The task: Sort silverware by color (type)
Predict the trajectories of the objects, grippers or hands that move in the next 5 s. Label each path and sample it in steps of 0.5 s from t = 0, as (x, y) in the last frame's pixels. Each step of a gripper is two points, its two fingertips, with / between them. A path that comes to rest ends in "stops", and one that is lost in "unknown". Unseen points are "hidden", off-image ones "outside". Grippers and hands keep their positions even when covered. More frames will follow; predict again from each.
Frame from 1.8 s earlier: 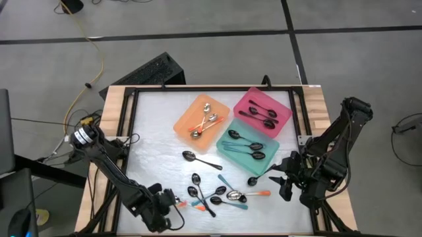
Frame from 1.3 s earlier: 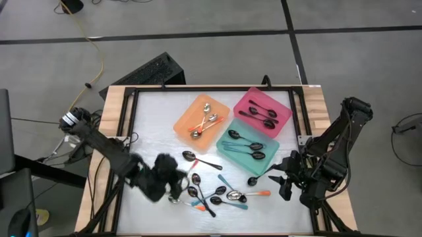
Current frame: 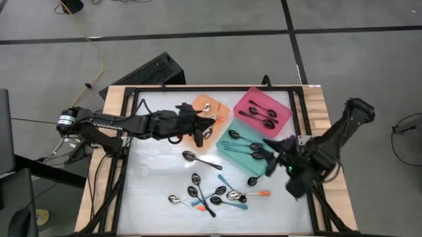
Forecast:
small silver spoon with orange handle: (212, 128) (211, 127) (213, 126) (213, 130) (214, 125) (212, 120) (205, 114) (199, 112) stops
robot's left gripper: (214, 120)/(214, 120) (214, 120)/(214, 120) (215, 120)/(215, 120) (217, 126)/(217, 126) (215, 123)/(215, 123) (205, 123)/(206, 124) (186, 122)/(187, 123) (168, 106)/(169, 107) (164, 101)/(164, 102) (155, 97)/(155, 98) (156, 98)/(156, 99)
robot's right gripper: (257, 145)/(263, 139) (233, 123)/(238, 116) (215, 121)/(220, 114) (214, 116)/(219, 109) (212, 117)/(212, 117) (215, 107)/(215, 107) (202, 107)/(202, 107) (195, 105)/(195, 105) stops

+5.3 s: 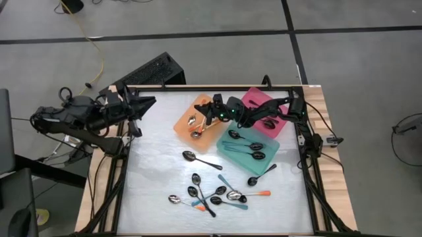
small silver spoon with orange handle: (198, 113) (201, 120) (199, 127) stops
robot's left gripper: (156, 98)/(156, 99) (156, 98)/(156, 99) (151, 89)/(152, 90) (151, 86)/(153, 87) (157, 84)/(158, 86) (162, 86)/(164, 88) (166, 94)/(167, 96) (176, 127)/(176, 129) (175, 138)/(175, 139) (175, 144)/(175, 145) (174, 143)/(175, 144)
robot's right gripper: (194, 106)/(195, 106) (194, 106)/(195, 104) (194, 106)/(195, 104) (195, 103)/(197, 97) (212, 90)/(214, 84) (239, 100)/(242, 94) (252, 138)/(254, 131) (258, 176)/(259, 169) (262, 199)/(263, 191) (263, 200)/(264, 193) (262, 197)/(262, 189)

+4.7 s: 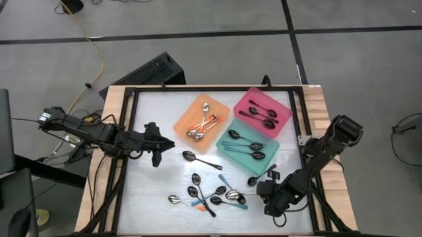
robot's left gripper: (174, 144)/(175, 145) (175, 144)/(175, 145) (174, 141)/(175, 143) (174, 140)/(175, 142) (174, 136)/(174, 138) (173, 134)/(174, 136) (173, 133)/(173, 135) (172, 131)/(173, 133) stops
robot's right gripper: (261, 199)/(262, 191) (263, 192)/(264, 184) (272, 177)/(272, 170) (272, 174)/(273, 170) (270, 165)/(270, 164) (269, 171)/(269, 171) (271, 182)/(271, 182) (267, 186)/(268, 181) (265, 185)/(265, 175) stops

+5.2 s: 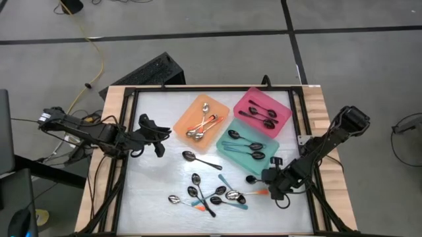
small black spoon: (262, 181) (262, 180) (260, 185) (258, 169) (260, 149) (261, 129) (263, 109) (262, 113) stops
robot's right gripper: (268, 183)/(268, 177) (268, 182)/(268, 181) (266, 186)/(266, 186) (261, 171)/(261, 171) (269, 118)/(269, 118) (265, 115)/(265, 115) (265, 113)/(265, 113) (263, 117)/(263, 117) (263, 118)/(264, 116) (259, 113)/(261, 109) (246, 102)/(246, 97)

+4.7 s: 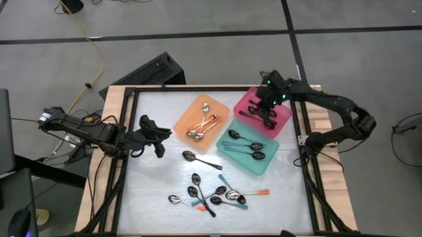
robot's left gripper: (171, 131)/(172, 132) (175, 130)/(176, 132) (179, 124)/(180, 126) (180, 126)/(180, 127) (180, 125)/(180, 127) (180, 125)/(180, 127) (179, 132)/(179, 133) (179, 136)/(179, 138) (177, 132)/(177, 134) stops
robot's right gripper: (253, 111)/(255, 106) (254, 97)/(254, 91) (274, 109)/(273, 103) (261, 140)/(259, 135) (251, 160)/(248, 155) (249, 178)/(246, 173) (239, 178)/(238, 174) (225, 195)/(226, 190) (227, 195)/(228, 189) (227, 188)/(229, 181) (222, 175)/(223, 166)

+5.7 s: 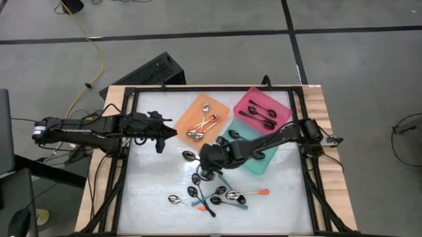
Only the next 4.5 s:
dark spoon with blue handle: (246, 139) (246, 139) (246, 139) (246, 139) (244, 143) (240, 149) stops
dark spoon with blue handle: hidden hidden (244, 145) (244, 145) hidden (239, 156) stops
robot's right gripper: (204, 161)/(208, 153) (199, 165)/(204, 158) (201, 166)/(206, 159) (204, 164)/(207, 159) (205, 167)/(206, 166) (203, 167)/(204, 167) (198, 166)/(199, 166) (198, 171)/(202, 164) (203, 169)/(203, 168) (204, 166)/(204, 166)

